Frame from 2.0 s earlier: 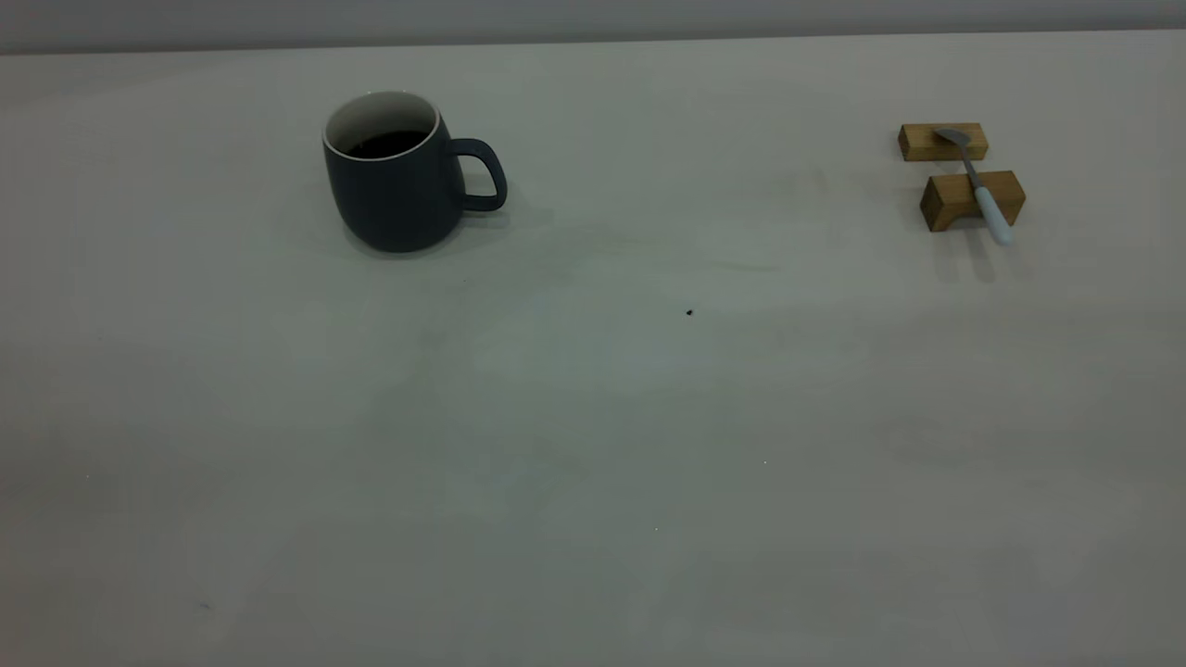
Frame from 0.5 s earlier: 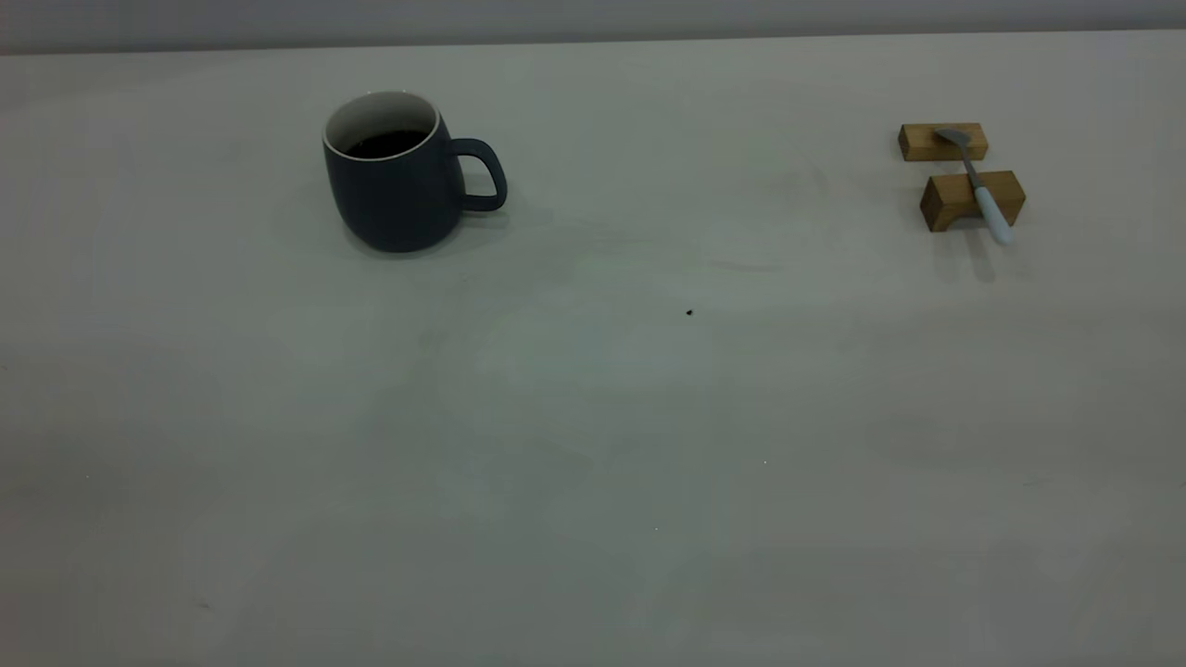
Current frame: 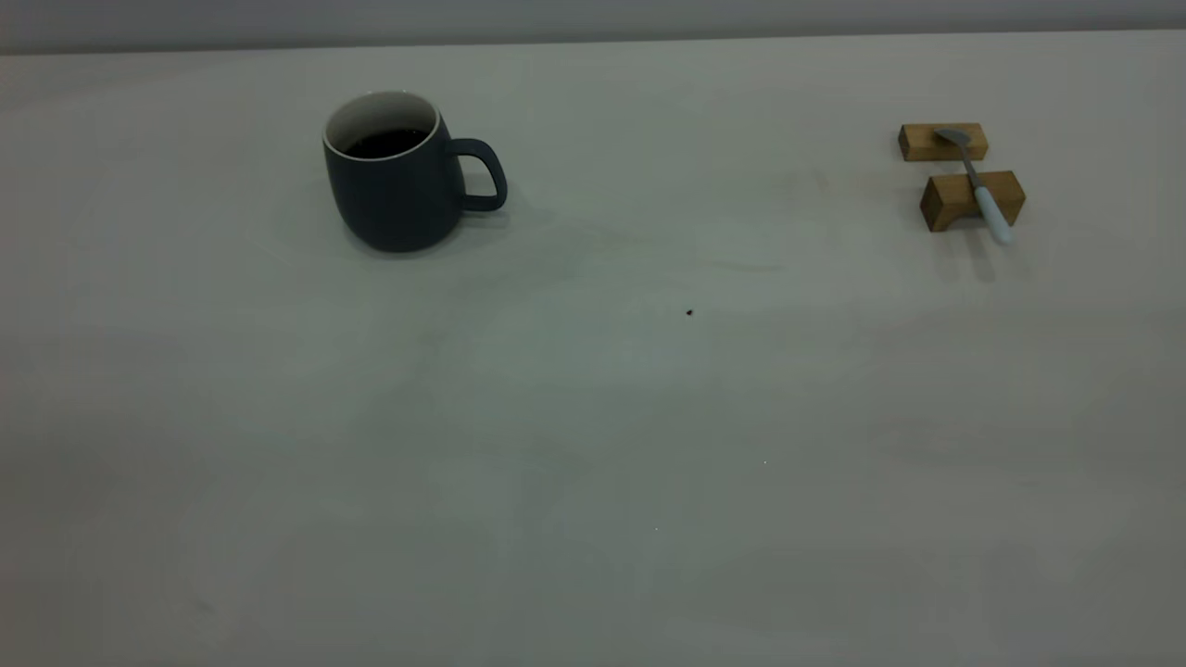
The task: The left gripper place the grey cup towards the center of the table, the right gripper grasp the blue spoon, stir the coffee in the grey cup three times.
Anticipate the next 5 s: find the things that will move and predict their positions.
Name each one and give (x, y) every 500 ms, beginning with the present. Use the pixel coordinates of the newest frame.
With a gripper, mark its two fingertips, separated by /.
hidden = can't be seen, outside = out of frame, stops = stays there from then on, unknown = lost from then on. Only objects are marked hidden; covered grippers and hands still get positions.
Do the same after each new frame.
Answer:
dark grey cup: (404, 172) (404, 172) (404, 172) (404, 172) (409, 171) (454, 167) (588, 179) (701, 191) (712, 193) stops
robot's left gripper: outside outside outside (74, 32)/(132, 75) (251, 106)/(262, 157) (368, 145)/(367, 199) (515, 152)/(514, 211) (622, 156)/(627, 220) (537, 105)/(552, 162) outside outside

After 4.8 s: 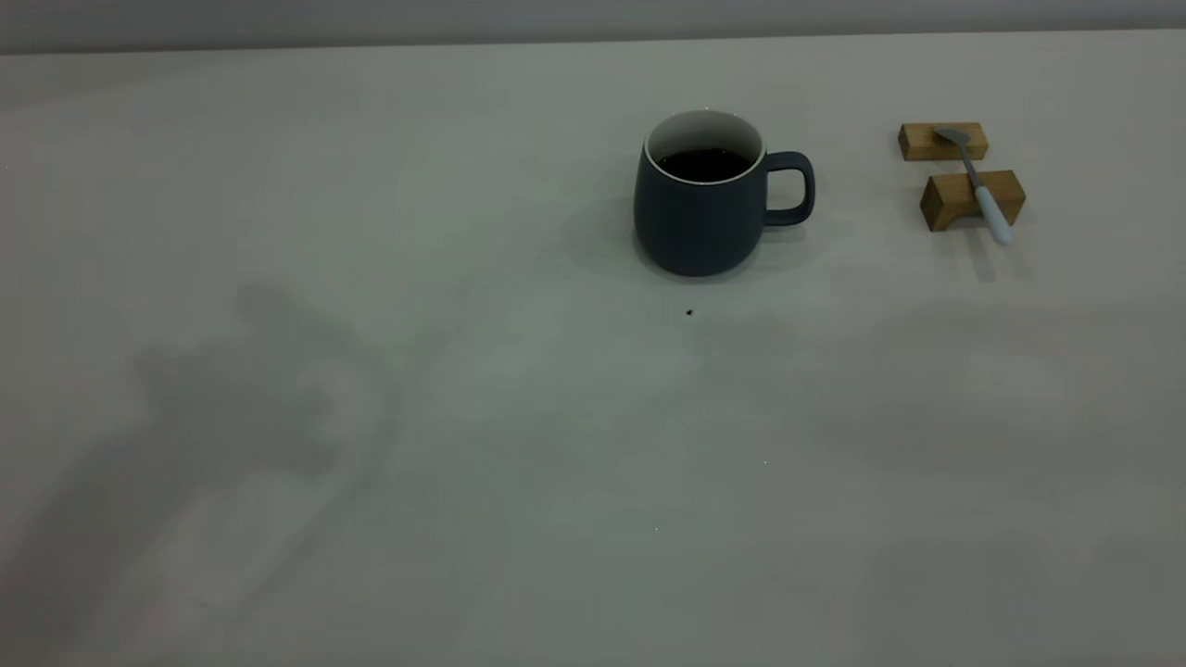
robot's right gripper: outside outside outside outside outside outside outside outside (1137, 43)/outside (1011, 117)/(1096, 109) (964, 180)/(1039, 171)

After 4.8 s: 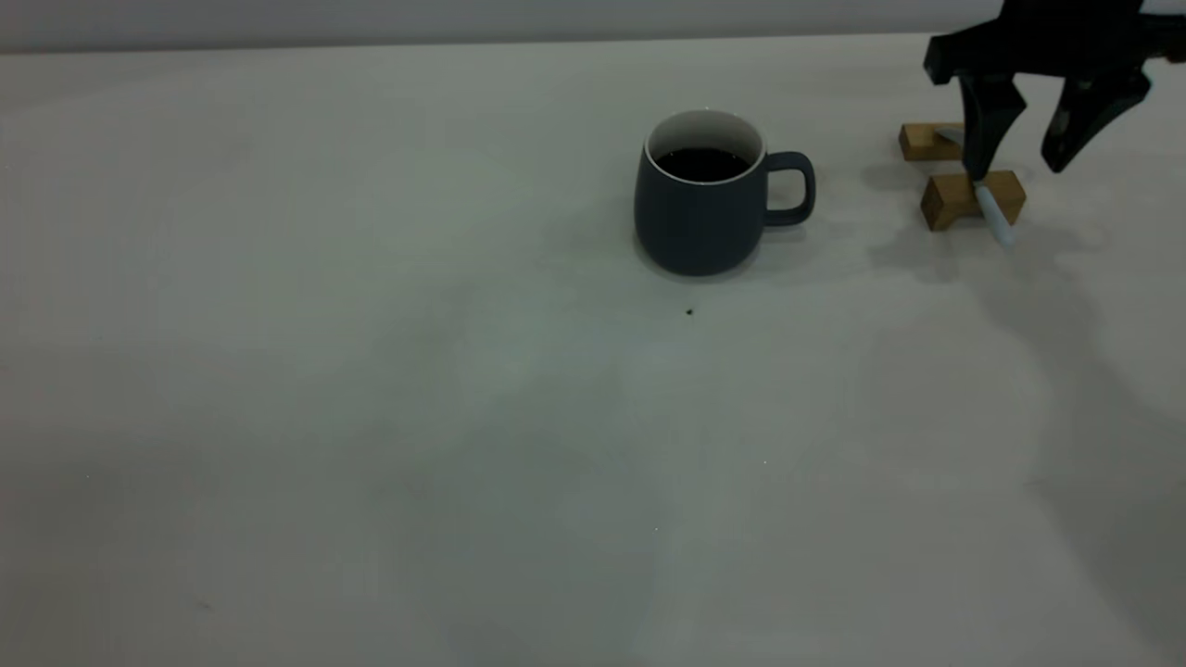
blue-handled spoon: (978, 187) (978, 187) (978, 187) (978, 187) (978, 187) (985, 186) (1002, 116) hidden hidden (743, 23) (726, 82)
robot's right gripper: (974, 166)/(1051, 156) (983, 205)/(1056, 198) (951, 203)/(1021, 201) (951, 233)/(1020, 230) (955, 238)/(1023, 234) (970, 249)/(1019, 245) (1017, 200)/(1030, 198) (802, 65)/(814, 76) outside outside (677, 6)/(675, 14)

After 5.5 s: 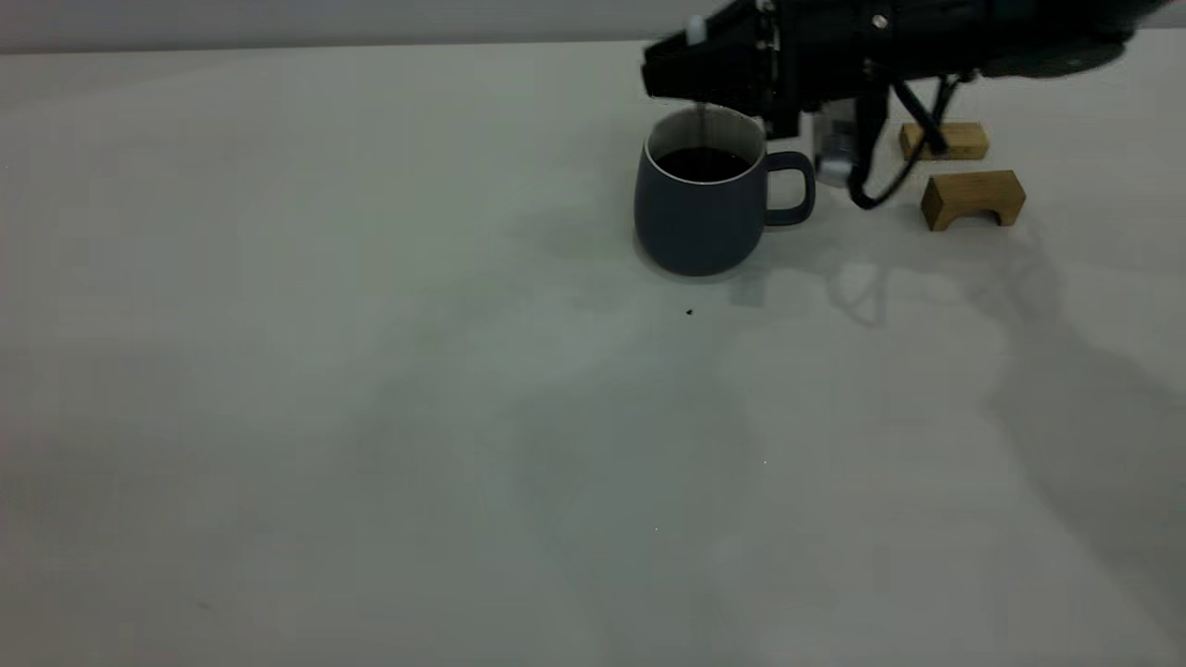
dark grey cup: (712, 193) (714, 187) (717, 179) (717, 175) (719, 165) stops
blue-handled spoon: (700, 115) (712, 102) (734, 104) (710, 88) (733, 110) (713, 99) (732, 111) (732, 129) (730, 141) (710, 151) (693, 143)
robot's right gripper: (656, 67)/(655, 76) (666, 34)/(664, 43) (675, 67)/(674, 77) (673, 29)/(671, 40) (692, 73)/(692, 84) (653, 50)/(651, 60) (692, 82)/(692, 94) (690, 91)/(691, 102) (693, 107)/(697, 133) (698, 91)/(727, 173) (809, 8)/(864, 51)

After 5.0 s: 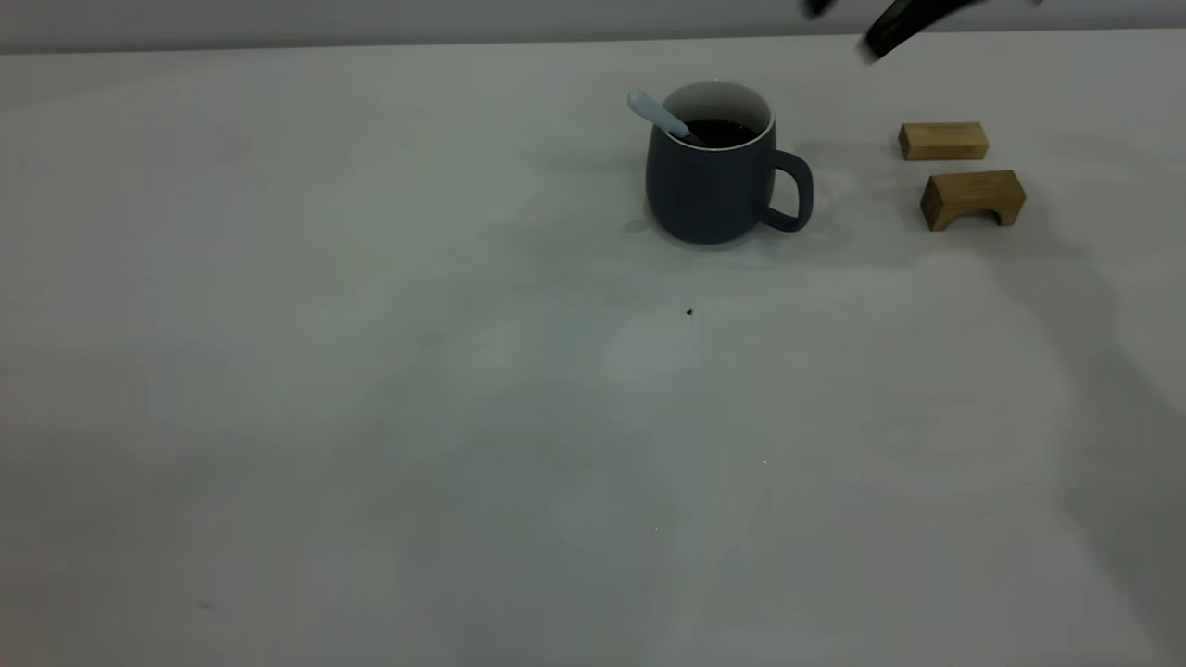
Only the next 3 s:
robot's right gripper: (809, 8)/(864, 51) outside outside outside outside outside outside

